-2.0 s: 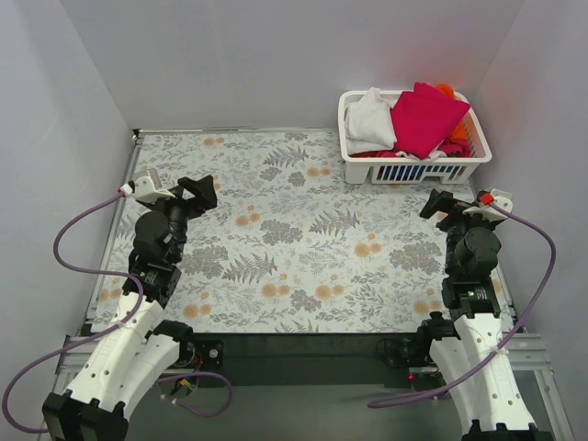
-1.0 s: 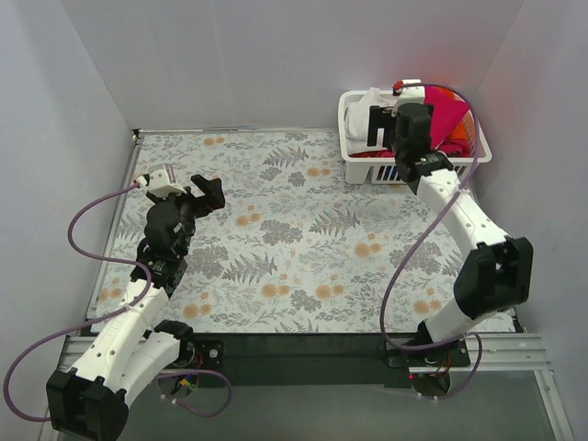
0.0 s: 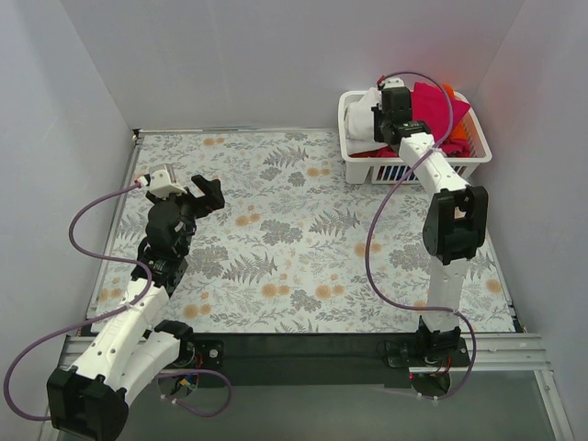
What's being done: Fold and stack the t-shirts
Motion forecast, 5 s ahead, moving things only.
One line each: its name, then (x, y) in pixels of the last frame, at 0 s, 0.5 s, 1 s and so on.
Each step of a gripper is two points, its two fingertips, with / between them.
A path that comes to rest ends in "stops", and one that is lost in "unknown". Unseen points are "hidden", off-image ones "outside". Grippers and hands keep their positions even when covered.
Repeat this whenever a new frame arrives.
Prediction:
white t-shirt: (370, 123) (348, 130) (335, 167) (323, 204) (310, 242) (310, 242) (309, 242) (307, 240) (303, 234) stops
robot's left gripper: (188, 188)/(218, 179) (187, 188)/(217, 178) (186, 188)/(216, 178) (217, 197)/(244, 191) (300, 229)/(326, 237) (320, 252)/(338, 260) (320, 250)/(330, 254) (315, 244)/(319, 245) (301, 239)/(304, 240) (258, 190)/(262, 190) (182, 194)/(206, 184)
robot's right gripper: (382, 133)/(385, 132) (344, 104)/(347, 103) (318, 179)/(352, 162) (329, 251)/(358, 238) (351, 245)/(379, 241) (360, 243)/(387, 241) (360, 241)/(386, 239) (340, 253)/(362, 248) (342, 246)/(345, 246) (369, 195)/(372, 195) (385, 212)/(388, 211)

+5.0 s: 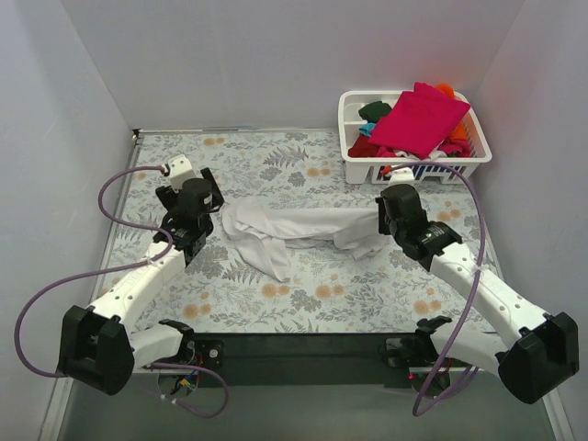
white t-shirt: (299, 234) (299, 236) (299, 236) (299, 236) (299, 235) (287, 243) (283, 243) (283, 243) (283, 243) (281, 239) (277, 233)
robot's left gripper: (180, 198)/(208, 186) (220, 211)/(247, 203) (221, 216)/(247, 209) (228, 225)/(237, 223) (216, 220)/(219, 218) (187, 223)/(200, 216) (235, 182)/(250, 178) (238, 199)/(252, 196) (238, 204)/(251, 202) (241, 203)/(245, 203) (196, 184)/(199, 182)
robot's right gripper: (384, 215)/(387, 214) (380, 225)/(383, 224) (379, 229)/(382, 228) (380, 227)/(383, 226) (386, 218)/(389, 218) (383, 221)/(386, 221) (371, 248)/(374, 248) (368, 251)/(371, 250) (368, 252)/(371, 252) (367, 253)/(370, 252) (361, 213)/(364, 212)

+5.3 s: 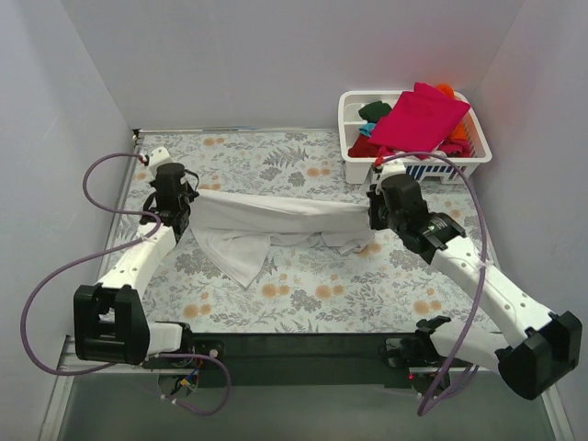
white t-shirt: (276, 230) (281, 234) (286, 238) (286, 238) (286, 238) (290, 227) (294, 217) (302, 201) (342, 203) (317, 240) (275, 258)
robot's left gripper: (179, 187)/(182, 186) (185, 193)/(189, 191) (190, 201)/(193, 199) (192, 199)/(195, 198) (192, 199)/(195, 198) (192, 199)/(195, 198) (197, 184)/(200, 183) (186, 126)/(189, 126) (159, 123)/(163, 123) (139, 139)/(144, 139) (182, 193)/(188, 190)
robot's right gripper: (369, 210)/(372, 210) (362, 198)/(377, 195) (353, 223)/(372, 219) (345, 230)/(358, 227) (350, 230)/(354, 230) (362, 221)/(365, 221) (368, 191)/(371, 190) (397, 122)/(401, 121) (480, 119)/(485, 116) (484, 106)/(490, 102) (312, 144)/(314, 143)

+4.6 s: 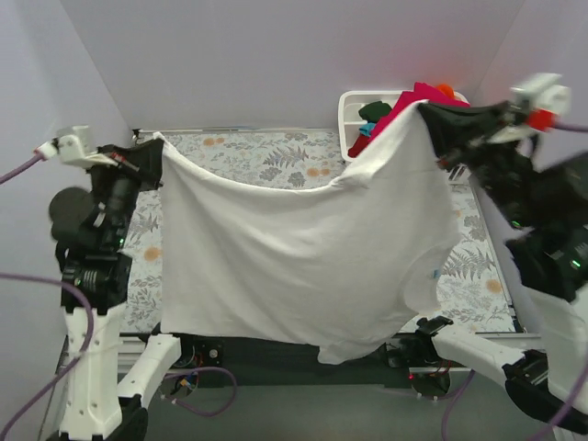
white t-shirt: (308, 249) (267, 260) (259, 262) (259, 260) (259, 251) (259, 242) (258, 230) (257, 225) stops
robot's left gripper: (158, 138)/(162, 137) (169, 209)/(183, 198) (159, 183)/(182, 162) (196, 210)/(220, 194) (204, 219)/(227, 204) (201, 203)/(222, 188) (198, 189)/(219, 175) (193, 177)/(221, 161) (179, 228)/(207, 209) (188, 235)/(215, 217) (188, 229)/(214, 213)
robot's right gripper: (416, 100)/(420, 98) (299, 141)/(309, 138) (300, 148)/(320, 141) (295, 204)/(312, 196) (294, 203)/(311, 197) (290, 181)/(308, 175) (292, 168)/(310, 163) (299, 155)/(317, 148) (316, 181)/(332, 176) (302, 192)/(318, 187) (294, 191)/(310, 184)

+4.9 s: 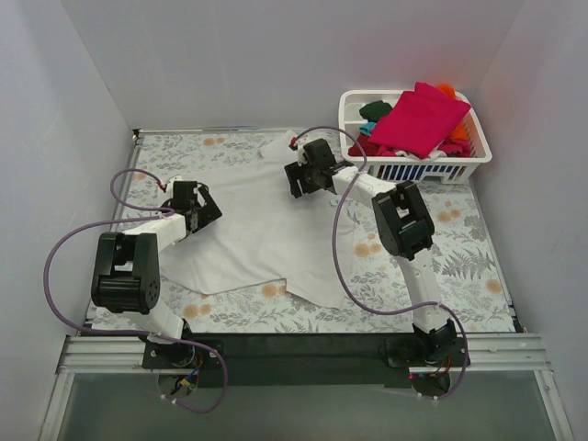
white t-shirt: (256, 223) (256, 216) (256, 209) stops
robot's left gripper: (188, 231)/(214, 214) (189, 221)/(215, 205) (189, 210)/(216, 195) (176, 228)/(200, 212) (180, 249)/(197, 238) (182, 252)/(196, 244) (185, 249)/(192, 245) (185, 248)/(190, 246) (185, 246)/(188, 245) (181, 229)/(184, 227) (190, 225)/(193, 223)
robot's right gripper: (294, 192)/(310, 184) (291, 183)/(309, 174) (290, 181)/(308, 172) (295, 176)/(312, 166) (314, 193)/(332, 185) (317, 192)/(334, 184) (317, 191)/(334, 184) (317, 191)/(334, 184) (318, 192)/(334, 185) (319, 214)/(335, 207) (322, 253)/(340, 245)

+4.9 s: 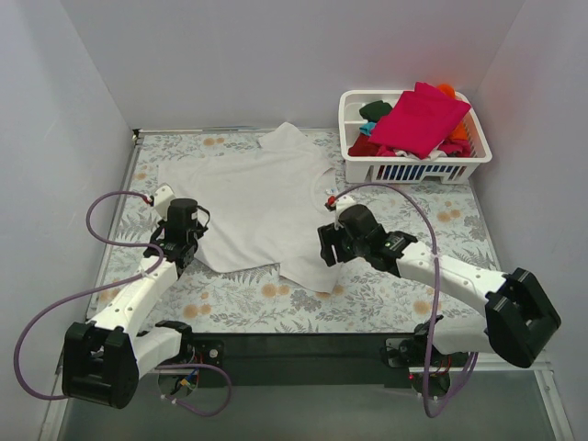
white t-shirt: (258, 209) (258, 209) (258, 209) (259, 209) (260, 209) (259, 205) (258, 202) (257, 198) (256, 195) stops
robot's left gripper: (190, 225)/(193, 223) (190, 224)/(193, 222) (188, 224)/(192, 222) (189, 224)/(192, 222) (180, 225)/(184, 223) (176, 227)/(179, 224) (171, 222)/(174, 220) (162, 220)/(165, 218) (161, 216)/(164, 214) (159, 217)/(162, 215) (152, 210)/(171, 195)
robot's right gripper: (322, 253)/(340, 245) (328, 280)/(345, 273) (325, 289)/(340, 282) (329, 286)/(332, 285) (344, 280)/(347, 279) (334, 236)/(337, 234) (325, 205)/(328, 204) (319, 181)/(322, 180) (319, 179)/(321, 178) (319, 171)/(322, 170) (310, 178)/(327, 172)

